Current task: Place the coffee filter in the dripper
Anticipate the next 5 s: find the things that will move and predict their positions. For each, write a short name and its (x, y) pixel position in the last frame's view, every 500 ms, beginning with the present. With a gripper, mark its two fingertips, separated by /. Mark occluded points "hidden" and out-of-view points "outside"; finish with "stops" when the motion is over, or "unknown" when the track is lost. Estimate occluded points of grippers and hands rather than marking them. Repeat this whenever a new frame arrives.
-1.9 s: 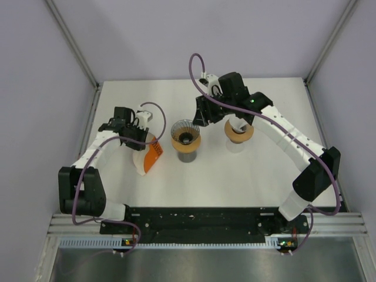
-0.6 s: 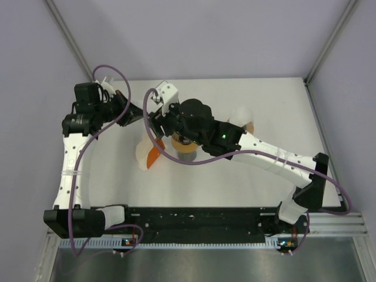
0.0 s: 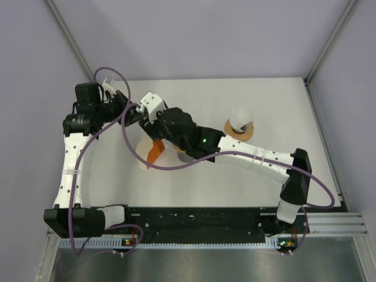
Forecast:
white paper coffee filter: (148, 124) hidden hidden (162, 108) (166, 106) (167, 111) (169, 112) (166, 111) (166, 112) (167, 111) (170, 110)
robot's left gripper: (150, 113)/(150, 113) (151, 115)/(151, 115) (151, 114)/(153, 111) (138, 102)/(151, 96) (151, 107)/(162, 105) (161, 112)/(162, 112) (166, 112)/(166, 112) (162, 109)/(162, 109) (159, 108)/(159, 108) stops
robot's right gripper: (144, 124)/(154, 114) (150, 119)/(155, 115) (154, 115)/(154, 115) (171, 107)/(171, 107) (169, 107)/(169, 107) (170, 108)/(170, 107) (166, 103)/(177, 98) (172, 102)/(179, 99) (171, 104)/(181, 100) (173, 112)/(176, 111) (182, 105)/(186, 103)

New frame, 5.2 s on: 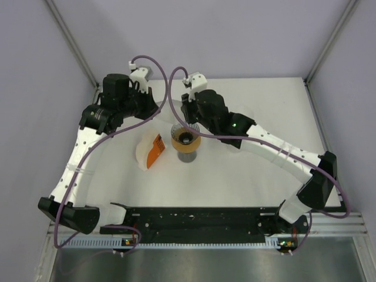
white paper coffee filter: (172, 112) (180, 118) (183, 123) (184, 125) (185, 126) (184, 127) stops
robot's left gripper: (160, 110)/(160, 110) (168, 119)/(168, 119) (172, 126)/(172, 126) (171, 127)/(174, 128) (166, 119)/(176, 120) (160, 125)/(171, 122) (162, 129)/(170, 125) (164, 128)/(170, 125) (167, 129)/(171, 127) stops
robot's right gripper: (182, 107)/(186, 106) (190, 120)/(190, 120) (193, 126)/(193, 126) (190, 125)/(195, 123) (187, 118)/(195, 114) (182, 125)/(182, 125) (182, 136)/(182, 136) (182, 137)/(182, 137) (182, 137)/(182, 137) (180, 135)/(180, 134) (179, 120)/(179, 120)

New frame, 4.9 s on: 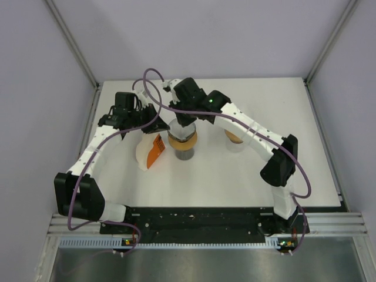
robot's right gripper: (179, 122)/(179, 122) (180, 119)/(180, 119) (180, 125)/(181, 125) (183, 137)/(183, 137) (182, 138)/(182, 138) (181, 139)/(181, 139) (181, 139)/(181, 138) (180, 135)/(181, 135) (178, 131)/(178, 131) (179, 125)/(179, 125) (179, 124)/(180, 124)

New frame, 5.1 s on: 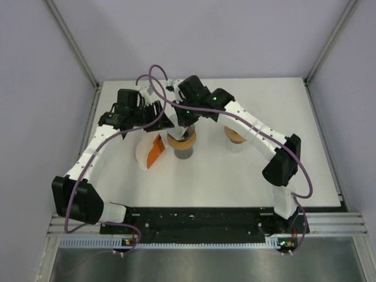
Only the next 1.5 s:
robot's left gripper: (166, 127)/(174, 125) (152, 110)/(163, 108) (111, 103)/(131, 99) (104, 124)/(123, 118)
robot's right gripper: (179, 124)/(180, 124) (192, 105)/(194, 104) (282, 85)/(306, 90) (287, 127)/(308, 137)

